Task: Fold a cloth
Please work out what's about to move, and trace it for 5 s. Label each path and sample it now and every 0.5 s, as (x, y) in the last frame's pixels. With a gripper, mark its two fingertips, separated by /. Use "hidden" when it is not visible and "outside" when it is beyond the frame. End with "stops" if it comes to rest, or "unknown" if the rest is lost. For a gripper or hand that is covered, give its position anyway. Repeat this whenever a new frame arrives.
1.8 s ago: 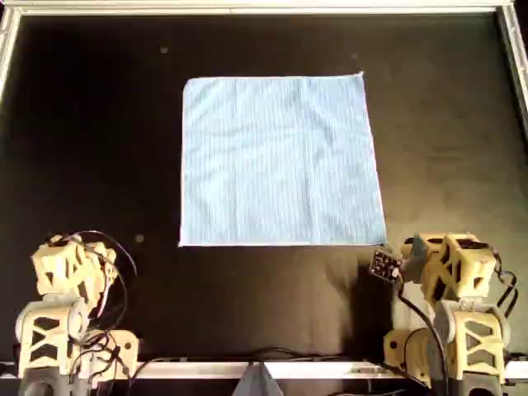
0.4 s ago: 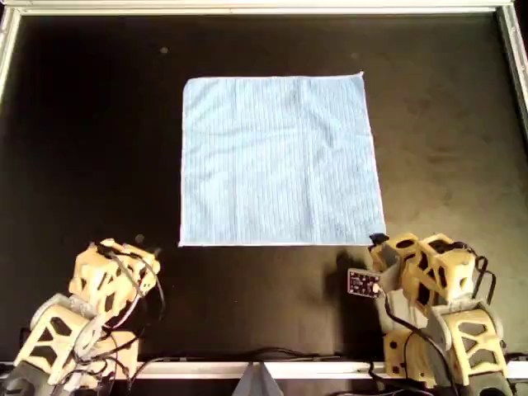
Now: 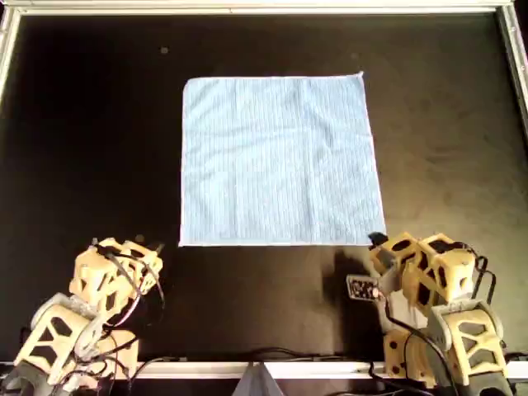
light blue cloth: (278, 162) (278, 162) (278, 162) (278, 162) (278, 162) (278, 162) (278, 162) (277, 162) (272, 163) (268, 160) (266, 154)
left gripper: (158, 245)/(163, 248) (161, 245)/(164, 250) (169, 240)/(174, 252) (180, 228)/(185, 247) (193, 221)/(196, 244) (193, 221)/(196, 244) (194, 224)/(197, 237) (195, 226)/(197, 232) (187, 224)/(190, 229) (176, 216)/(180, 220) (175, 202)/(179, 206)
right gripper: (370, 237)/(373, 233) (376, 237)/(380, 231) (369, 257)/(373, 246) (370, 243)/(371, 228) (367, 229)/(365, 204) (367, 227)/(365, 204) (366, 217)/(365, 204) (357, 212)/(357, 207) (345, 215)/(346, 210) (344, 211)/(345, 206) (342, 202)/(344, 197)

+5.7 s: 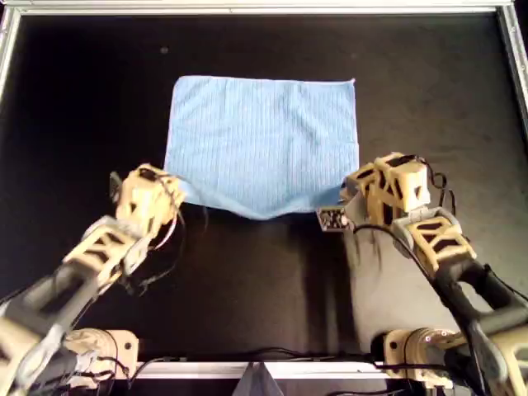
light blue cloth: (263, 145) (266, 131) (268, 121) (271, 115) stops
left gripper: (174, 182)/(178, 186) (176, 126)/(180, 130) (186, 95)/(191, 98) (186, 86)/(191, 88) (186, 86)/(191, 88) (178, 83)/(182, 86) (177, 79)/(186, 81) (171, 89)/(182, 92) (139, 104)/(148, 107) (95, 161)/(104, 164) (79, 168)/(89, 173)
right gripper: (340, 189)/(342, 184) (346, 139)/(348, 134) (338, 96)/(342, 92) (352, 81)/(356, 77) (350, 87)/(353, 83) (350, 84)/(353, 80) (349, 87)/(356, 76) (354, 96)/(360, 83) (380, 114)/(388, 102) (420, 167)/(430, 155) (436, 175)/(447, 165)

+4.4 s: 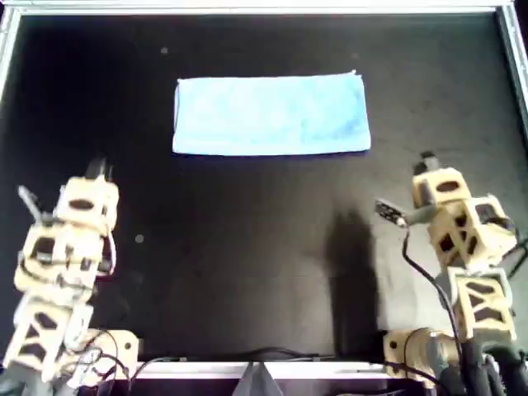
left gripper: (98, 159)/(108, 163) (80, 167)/(90, 172) (75, 170)/(85, 175) (84, 182)/(91, 186) (99, 199)/(104, 203) (106, 210)/(110, 215) (119, 216)/(125, 221) (153, 196)/(160, 207) (170, 169)/(177, 187) (177, 150)/(185, 171) (181, 142)/(188, 164)
right gripper: (416, 165)/(427, 153) (435, 176)/(446, 165) (439, 174)/(451, 163) (445, 175)/(457, 166) (442, 182)/(452, 176) (436, 193)/(442, 190) (403, 207)/(409, 200) (379, 197)/(384, 184) (370, 180)/(373, 164) (369, 164)/(372, 147) (363, 160)/(365, 143)

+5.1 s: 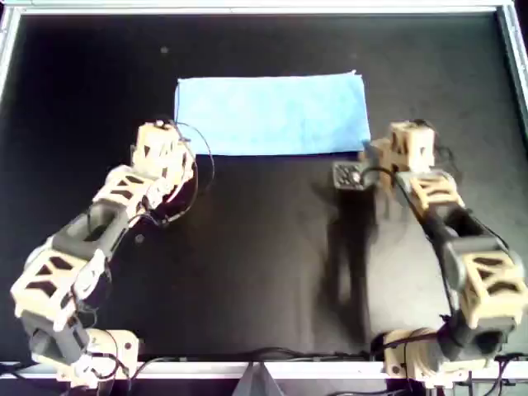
light blue cloth: (271, 116) (271, 116) (271, 114) (269, 115) (265, 130) (259, 148) (253, 171) (256, 190) (253, 186) (252, 190) (252, 192)
left gripper: (182, 141)/(189, 163) (196, 124)/(197, 150) (197, 128)/(198, 135) (197, 129)/(199, 135) (184, 143)/(186, 148) (167, 161)/(170, 166) (158, 187)/(162, 192) (157, 205)/(160, 210) (155, 198)/(158, 203) (147, 212)/(151, 220) (131, 206)/(140, 216)
right gripper: (361, 160)/(364, 143) (354, 145)/(356, 125) (351, 134)/(352, 129) (347, 134)/(350, 129) (349, 149)/(351, 143) (351, 167)/(354, 162) (341, 194)/(342, 189) (346, 215)/(347, 210) (346, 208)/(349, 202) (353, 216)/(357, 206) (370, 213)/(376, 200)

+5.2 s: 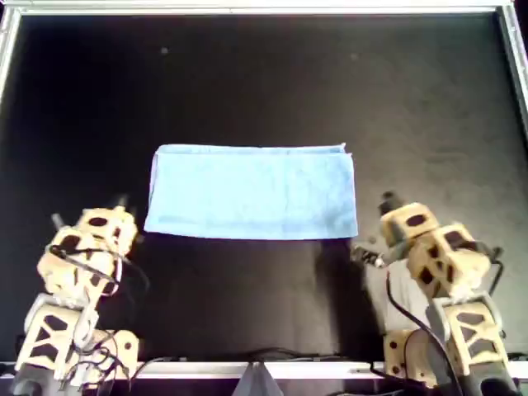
light blue cloth: (252, 192) (252, 192) (252, 192) (252, 192) (252, 192) (252, 192) (255, 194) (260, 198) (262, 196) (247, 196) (228, 194)
left gripper: (123, 196)/(134, 207) (105, 184)/(117, 196) (94, 177)/(107, 189) stops
right gripper: (380, 208)/(387, 194) (383, 208)/(391, 194) (376, 219)/(382, 204) (357, 236)/(360, 221) (349, 231)/(348, 214) (346, 219)/(346, 209) (349, 220)/(349, 215) (352, 228)/(353, 222) (356, 215)/(358, 210) (299, 191)/(301, 186) (235, 193)/(237, 187)

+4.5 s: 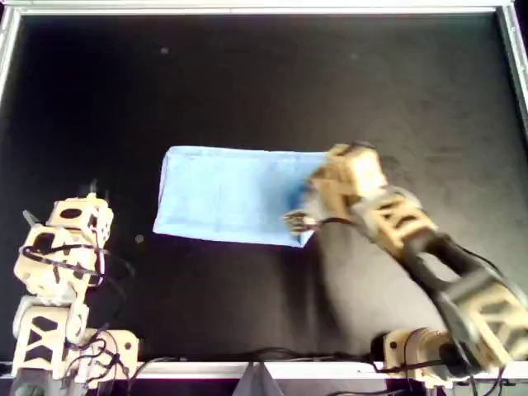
light blue cloth: (247, 196) (228, 194) (210, 192) (204, 192) stops
left gripper: (96, 179)/(108, 191) (96, 179)/(108, 191) (96, 179)/(108, 191) (96, 179)/(108, 191) (96, 179)/(108, 191) (96, 179)/(108, 191) (88, 180)/(99, 190) (78, 184)/(84, 191) (81, 191)/(85, 195) (82, 211)/(87, 215) (84, 240)/(89, 243)
right gripper: (299, 191)/(301, 186) (235, 193)/(237, 187) (170, 194)/(172, 189) (156, 196)/(156, 186) (188, 186)/(185, 171) (263, 148)/(263, 131) (349, 152)/(347, 133) (419, 198)/(418, 185) (437, 208)/(443, 203) (427, 202)/(433, 198) (415, 228)/(420, 223)

